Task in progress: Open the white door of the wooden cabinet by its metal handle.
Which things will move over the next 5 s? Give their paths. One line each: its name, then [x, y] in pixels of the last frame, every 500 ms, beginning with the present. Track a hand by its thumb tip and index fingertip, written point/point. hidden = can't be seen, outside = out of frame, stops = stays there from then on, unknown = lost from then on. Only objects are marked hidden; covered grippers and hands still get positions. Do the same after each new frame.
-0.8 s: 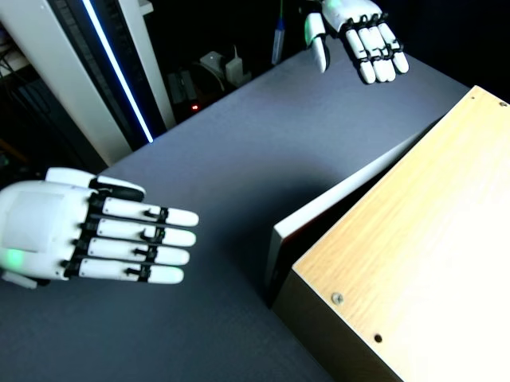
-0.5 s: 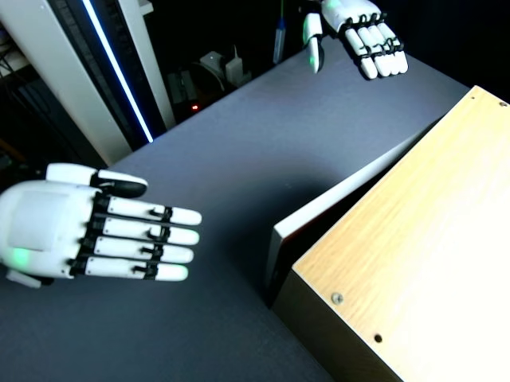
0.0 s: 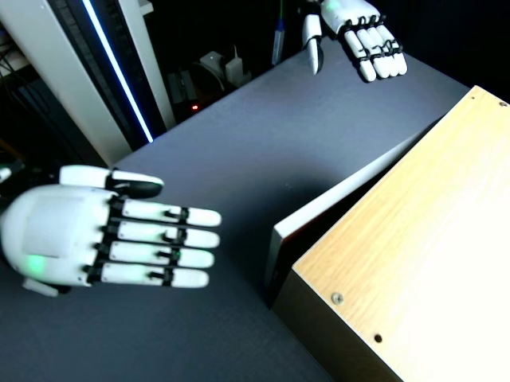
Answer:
white cabinet door with brown inner face: [339, 206] [339, 206] [339, 206] [340, 206] [338, 204] [333, 194] [328, 179] [323, 164] [324, 152] [327, 140] [332, 127]
left robot hand: [163, 185]/[220, 219] [189, 205]/[248, 255] [202, 211]/[262, 262] [209, 215]/[270, 265] [213, 215]/[275, 263] [210, 201]/[274, 242] [205, 175]/[270, 202] [199, 149]/[265, 162] [199, 131]/[266, 136] [201, 115]/[267, 114] [206, 97]/[272, 89]

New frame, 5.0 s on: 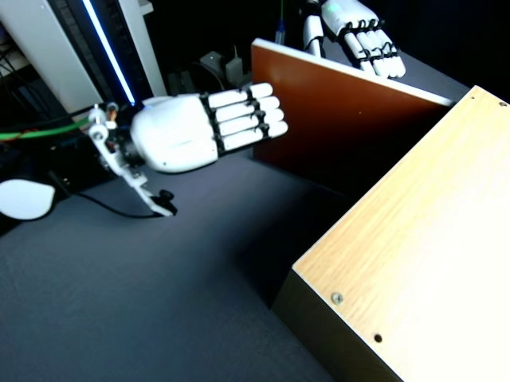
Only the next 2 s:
white cabinet door with brown inner face: [332, 127] [339, 119] [345, 114] stops
left robot hand: [206, 97]/[272, 89] [221, 79]/[281, 67] [232, 67]/[289, 50] [231, 73]/[294, 59] [229, 80]/[298, 68]

